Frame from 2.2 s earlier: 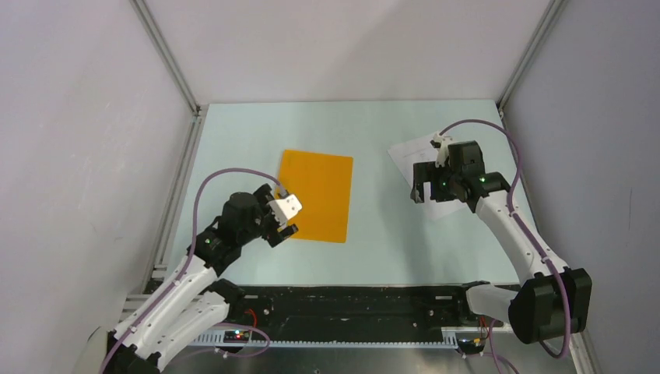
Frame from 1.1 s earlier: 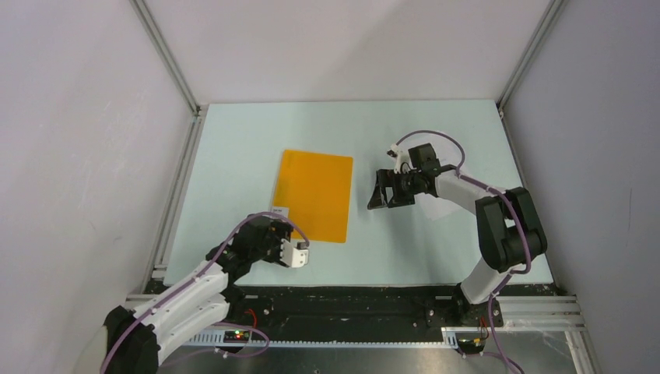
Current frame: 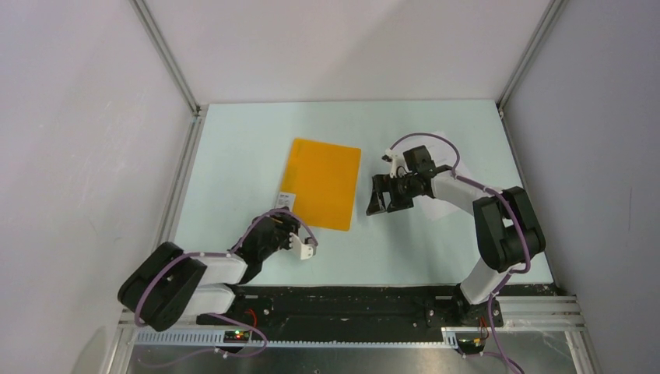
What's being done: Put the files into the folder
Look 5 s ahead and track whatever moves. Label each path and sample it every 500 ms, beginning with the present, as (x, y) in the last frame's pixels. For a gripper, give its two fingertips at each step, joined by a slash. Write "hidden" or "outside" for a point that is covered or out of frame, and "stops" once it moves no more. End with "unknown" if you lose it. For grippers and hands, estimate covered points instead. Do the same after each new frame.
orange folder: (320, 184) (327, 162) (335, 151) stops
robot's left gripper: (288, 207)/(288, 220) (296, 185)/(297, 187) (298, 167)/(298, 167) (276, 150)/(288, 173) (284, 160)/(288, 182) (290, 158)/(291, 179) (293, 163)/(293, 185) (294, 155)/(294, 177) (294, 151)/(295, 173) (291, 157)/(292, 179) (293, 157)/(293, 179)
robot's right gripper: (367, 213)/(386, 210) (367, 214)/(386, 211) (364, 192)/(382, 192) (361, 168)/(378, 173) (345, 155)/(360, 163) (343, 158)/(357, 168) stops

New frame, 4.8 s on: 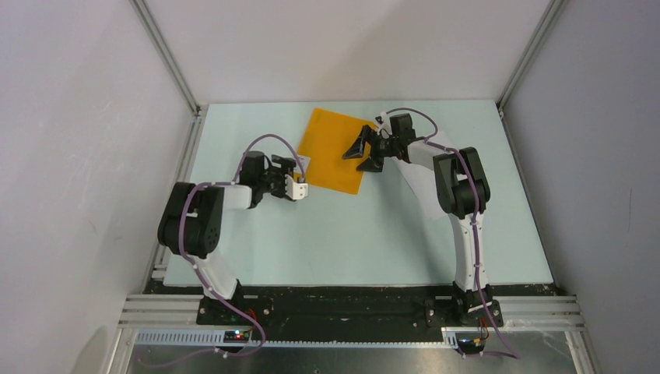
orange folder: (336, 151) (337, 150) (341, 146) (341, 145) (345, 146) (339, 141) (334, 152) (328, 154) (310, 150) (302, 175) (300, 186)
robot's left gripper: (292, 159)/(292, 182) (297, 155)/(297, 177) (304, 145)/(304, 162) (321, 151)/(321, 156) (325, 150)/(325, 150) (312, 136)/(312, 136) (309, 153)/(309, 153) (300, 155)/(300, 155) (288, 154)/(288, 154) (260, 210)/(262, 208) (235, 220)/(248, 194)
robot's right gripper: (343, 158)/(357, 169) (343, 158)/(356, 169) (343, 158)/(356, 169) (345, 157)/(357, 168) (365, 142)/(380, 155) (380, 131)/(396, 142) (361, 125)/(375, 138) (357, 125)/(370, 136) (332, 155)/(347, 155) (317, 182)/(333, 183) (318, 193)/(334, 195)

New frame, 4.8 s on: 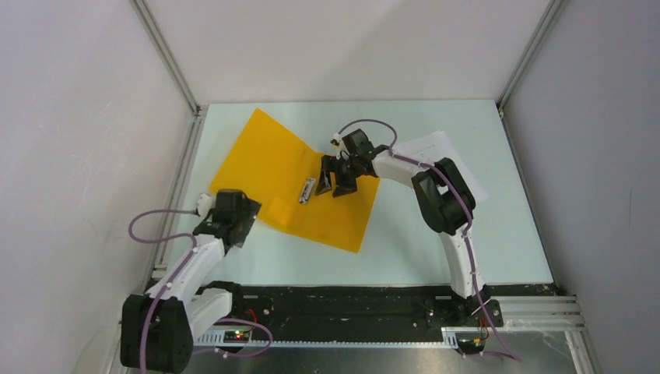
orange folder: (298, 187) (303, 184) (305, 181) (304, 181) (317, 193) (332, 205) stops
robot's left gripper: (244, 231)/(256, 206) (226, 192)/(241, 171) (223, 161)/(247, 152) (248, 120)/(271, 128) (252, 157)/(252, 157) (249, 216)/(262, 210) (245, 198)/(259, 193) (246, 147)/(262, 138) (297, 191)/(305, 186) (324, 192)/(329, 188) (327, 192)/(330, 191)
robot's right gripper: (317, 194)/(334, 195) (319, 194)/(335, 194) (322, 193)/(337, 190) (321, 198)/(336, 190) (345, 206)/(360, 198) (347, 208)/(363, 199) (326, 216)/(344, 201) (320, 210)/(340, 194) (327, 210)/(348, 197) (357, 201)/(375, 195) (361, 210)/(376, 205)

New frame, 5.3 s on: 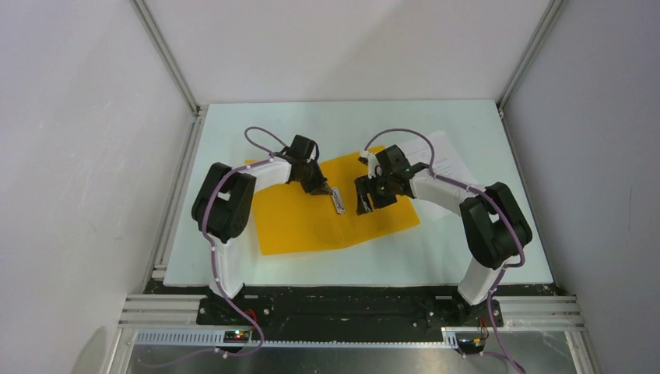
robot's right gripper: (358, 213)/(373, 207) (347, 203)/(347, 203) (342, 207)/(342, 207) (343, 204)/(344, 204) (343, 207)/(345, 205) (342, 207)/(344, 206) (342, 208)/(344, 207) (343, 209)/(345, 208) (343, 209)/(345, 208) (345, 211)/(347, 209) (349, 203)/(354, 200)

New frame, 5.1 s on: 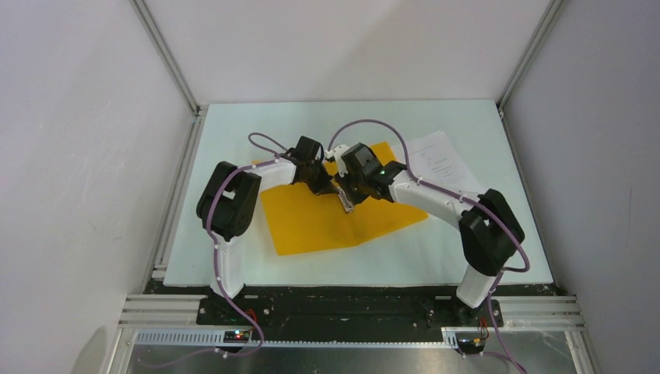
robot's right gripper: (348, 198)/(351, 196) (344, 207)/(345, 207) (346, 207)/(346, 207) (345, 207)/(346, 207) (342, 210)/(344, 208) (343, 209)/(344, 208) (344, 208)/(345, 207) stops

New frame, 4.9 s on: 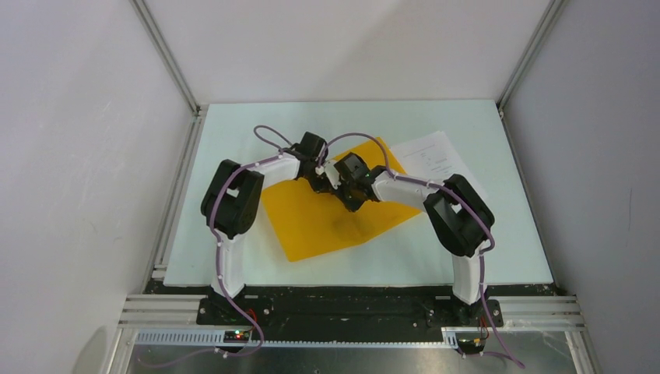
robot's left gripper: (337, 191)/(337, 191) (338, 192)/(338, 192) (344, 188)/(344, 188) (337, 189)/(341, 188) (315, 152)/(331, 149) (287, 166)/(304, 162) (286, 172)/(303, 169) (286, 174)/(302, 173) (293, 206)/(296, 205) (289, 215)/(290, 215) (289, 214)/(289, 214)
robot's right gripper: (349, 209)/(350, 208) (353, 208)/(354, 207) (366, 168)/(366, 168) (374, 180)/(384, 164) (357, 210)/(358, 189) (332, 195)/(332, 176) (329, 161)/(335, 145) (343, 170)/(346, 149) (340, 203)/(338, 179) (333, 180)/(336, 161) (333, 169)/(340, 151)

